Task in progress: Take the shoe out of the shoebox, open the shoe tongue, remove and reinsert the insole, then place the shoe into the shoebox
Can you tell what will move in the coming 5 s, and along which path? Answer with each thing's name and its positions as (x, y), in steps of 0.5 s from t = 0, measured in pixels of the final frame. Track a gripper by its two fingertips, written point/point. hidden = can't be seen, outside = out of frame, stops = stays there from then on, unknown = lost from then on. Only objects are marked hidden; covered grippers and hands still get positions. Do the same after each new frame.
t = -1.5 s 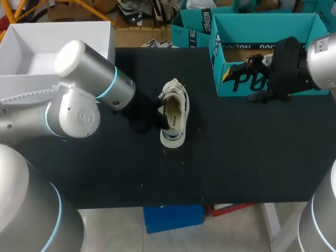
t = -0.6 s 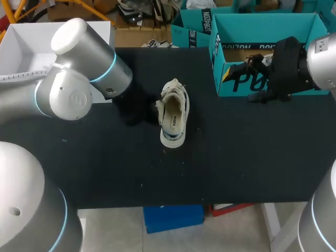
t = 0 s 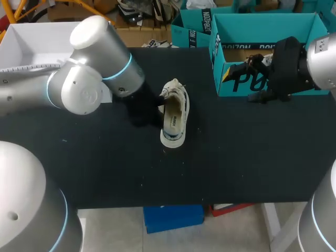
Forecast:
robot's left gripper: (164, 127)/(164, 127) (166, 130)/(166, 130) (167, 126)/(167, 126) (169, 130)/(169, 130) (173, 138)/(173, 138) (174, 136)/(174, 136) (169, 124)/(169, 124) (164, 109)/(164, 109) (159, 93)/(159, 93) (168, 95)/(168, 95) (170, 110)/(170, 110)

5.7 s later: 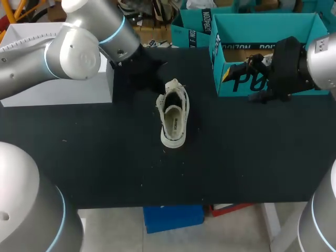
robot's left gripper: (166, 93)/(166, 93) (166, 90)/(160, 92) (157, 84)/(136, 92) (148, 82)/(124, 94) (150, 75)/(127, 90) (133, 63)/(117, 84) (113, 67)/(106, 88) (100, 80)/(104, 96) stops
robot's right gripper: (224, 80)/(245, 98) (224, 80)/(245, 98) (224, 80)/(245, 98) (224, 80)/(245, 98) (224, 80)/(245, 98) (224, 80)/(245, 98) (224, 80)/(245, 98) (224, 80)/(245, 98) (224, 80)/(245, 98) (224, 80)/(245, 97) (230, 65)/(255, 74)

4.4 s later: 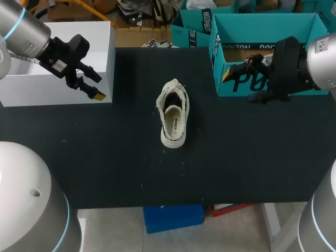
white and black canvas shoe: (174, 113) (174, 113) (174, 113) (174, 113) (174, 113) (174, 113) (174, 113) (174, 113) (176, 112) (177, 108) (185, 91)
robot's right gripper: (224, 80)/(245, 98) (232, 68)/(256, 79) (206, 60)/(235, 67) (189, 73)/(213, 75) (186, 88)/(203, 88) (183, 100)/(199, 101) (181, 110)/(197, 111) (183, 116)/(193, 116) (186, 116)/(187, 116) (186, 115)/(187, 115) (202, 86)/(202, 86)

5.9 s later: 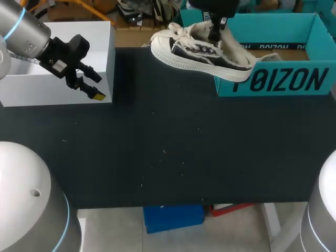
white and black canvas shoe: (203, 51) (212, 53) (245, 43) (270, 30) (271, 21) (271, 19) (275, 22) (276, 26) (269, 31) (265, 36) (262, 43)
robot's right gripper: (211, 45)/(211, 45) (216, 46)/(216, 46) (250, 34)/(250, 34) (273, 22)/(273, 22) (272, 9)/(272, 8) (272, 9)/(272, 8) (281, 12)/(281, 12) (275, 18)/(275, 18) (269, 25)/(269, 24) (265, 31)/(265, 30) (262, 37)/(262, 36)

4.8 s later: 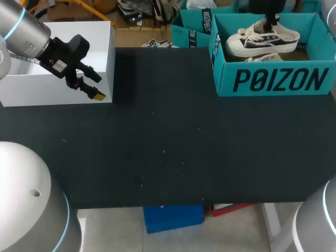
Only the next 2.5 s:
white and black canvas shoe: (263, 39) (262, 47) (261, 51) stops
robot's right gripper: (264, 34)/(264, 33) (260, 41)/(260, 41) (260, 46)/(258, 39) (267, 38)/(265, 25) (266, 18)/(267, 14) (256, 21)/(262, 13)

